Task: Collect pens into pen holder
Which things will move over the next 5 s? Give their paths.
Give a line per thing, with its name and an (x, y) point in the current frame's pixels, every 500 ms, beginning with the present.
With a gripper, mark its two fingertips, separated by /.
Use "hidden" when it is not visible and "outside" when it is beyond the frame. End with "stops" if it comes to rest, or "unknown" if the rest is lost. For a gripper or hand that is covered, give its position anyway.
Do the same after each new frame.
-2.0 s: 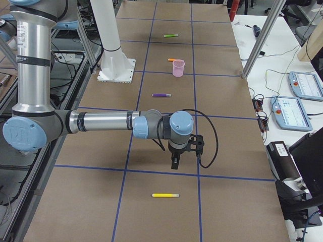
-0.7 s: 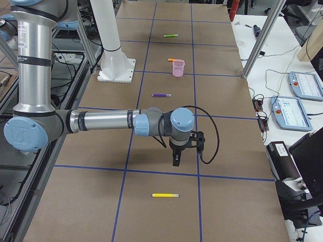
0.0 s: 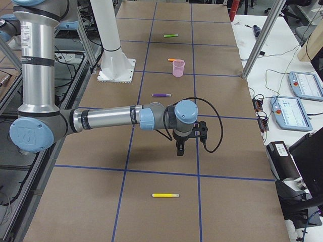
robot's left gripper: outside/(187, 4) (185, 15)/(186, 19) (180, 26)/(182, 30) (176, 32)/(177, 37) (175, 33)/(176, 38) (175, 34)/(176, 38) stops

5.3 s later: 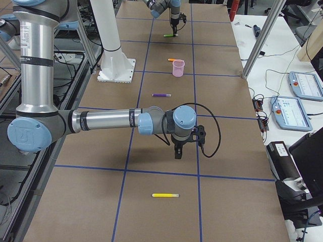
green pen: (171, 36) (173, 32) (179, 30) (188, 28) (193, 29) (195, 33) (196, 37) stops
robot's left gripper: (174, 37)/(174, 38) (175, 35)/(176, 36) (182, 29)/(183, 30) (191, 28)/(192, 29) (199, 29)/(200, 30) (200, 36)/(200, 37) stops
robot's right gripper: (177, 138)/(177, 155) (178, 138)/(177, 155) (178, 142)/(176, 159) (176, 165)/(176, 182) (175, 174)/(175, 190) (175, 183)/(175, 200) (174, 188)/(175, 205) (172, 190)/(173, 207) (172, 189)/(173, 205) (171, 190)/(172, 204) (170, 193)/(171, 202)

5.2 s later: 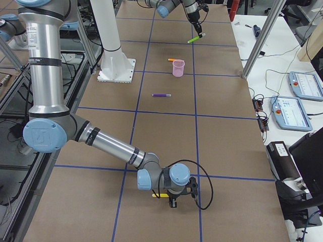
green pen: (196, 38) (196, 38) (196, 38) (196, 40) (194, 44) (190, 51) (187, 56) (184, 59) (182, 63) (180, 66) (179, 67)
yellow pen: (166, 195) (167, 195) (169, 194) (176, 184) (181, 175) (183, 168) (185, 165) (185, 164) (186, 162) (187, 159) (189, 153)
robot's left gripper: (201, 38)/(201, 38) (201, 38)/(201, 38) (201, 38)/(201, 38) (201, 38)/(202, 39) (198, 44)/(199, 44) (194, 50)/(194, 50) (191, 56)/(192, 56) (188, 58)/(188, 59) (185, 60)/(186, 61) (185, 59)/(185, 61) (187, 52)/(187, 57)
robot's right gripper: (170, 194)/(171, 202) (170, 195)/(171, 200) (174, 192)/(174, 195) (182, 181)/(182, 184) (188, 171)/(188, 175) (190, 164)/(190, 167) (190, 163)/(190, 166) (190, 163)/(190, 166) (191, 162)/(191, 165) (192, 160)/(192, 163) (194, 153)/(194, 157)

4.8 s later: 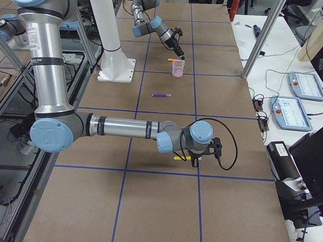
yellow pen: (188, 158) (190, 149) (190, 139) (190, 129) (190, 122) (190, 120) (190, 120) (190, 120) (190, 120) (192, 115) (193, 108)
orange pen: (176, 60) (176, 60) (176, 60) (176, 60) (176, 60) (176, 60) (176, 60) (176, 60) (176, 60) (178, 58) (180, 55)
robot's left gripper: (184, 56)/(185, 60) (190, 49)/(189, 53) (188, 47)/(187, 52) (185, 51)/(185, 56) (184, 55)/(183, 61) (182, 58)/(182, 63) (182, 59)/(181, 63) stops
robot's right gripper: (193, 157)/(193, 160) (195, 149)/(195, 152) (196, 138)/(196, 141) (194, 126)/(194, 129) (195, 121)/(195, 124) (195, 119)/(195, 122) (195, 119)/(195, 122) (195, 119)/(195, 122) (195, 119)/(195, 122) (195, 119)/(195, 122) (196, 115)/(196, 118)

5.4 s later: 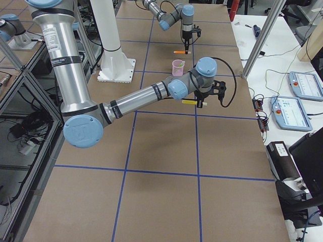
yellow pen: (194, 103) (193, 88) (192, 73) (190, 67) (187, 63) (184, 60) (183, 60) (183, 61) (182, 62) (180, 65) (178, 68)
orange pen: (182, 52) hidden hidden hidden hidden (195, 37) stops
robot's left gripper: (187, 54)/(187, 55) (192, 47)/(192, 48) (197, 42)/(197, 43) (199, 39)/(200, 39) stops
robot's right gripper: (200, 102)/(199, 104) (200, 82)/(200, 85) (196, 71)/(196, 74) (193, 62)/(193, 64) (190, 57)/(190, 59) (187, 57)/(187, 59) (186, 59)/(186, 61) (186, 61)/(185, 63) (185, 61)/(185, 63) (185, 57)/(184, 63) (188, 54)/(187, 64)

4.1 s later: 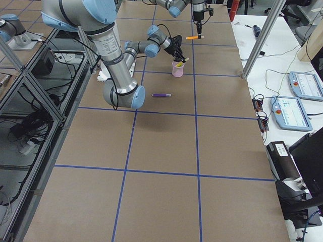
yellow pen: (182, 63) (180, 66) (178, 68) (178, 68) (178, 68) (178, 68) hidden hidden hidden hidden hidden
orange pen: (195, 37) (195, 37) (195, 37) (195, 39) (193, 44) (191, 48) (190, 53) (190, 57) (189, 60) (188, 61) (187, 61)
robot's left gripper: (200, 39)/(200, 40) (200, 39)/(200, 40) (200, 39)/(200, 40) (201, 41)/(201, 41) (200, 46)/(200, 46) (197, 49)/(198, 50) (196, 52)/(196, 53) (196, 56)/(196, 57) (194, 59)/(194, 59) (193, 59)/(193, 59) (191, 60)/(191, 61)
robot's right gripper: (185, 61)/(185, 63) (185, 56)/(184, 63) (189, 55)/(187, 64) (191, 64)/(190, 74) (187, 74)/(187, 83) (185, 76)/(184, 86) (181, 78)/(181, 88) (178, 80)/(178, 89) stops

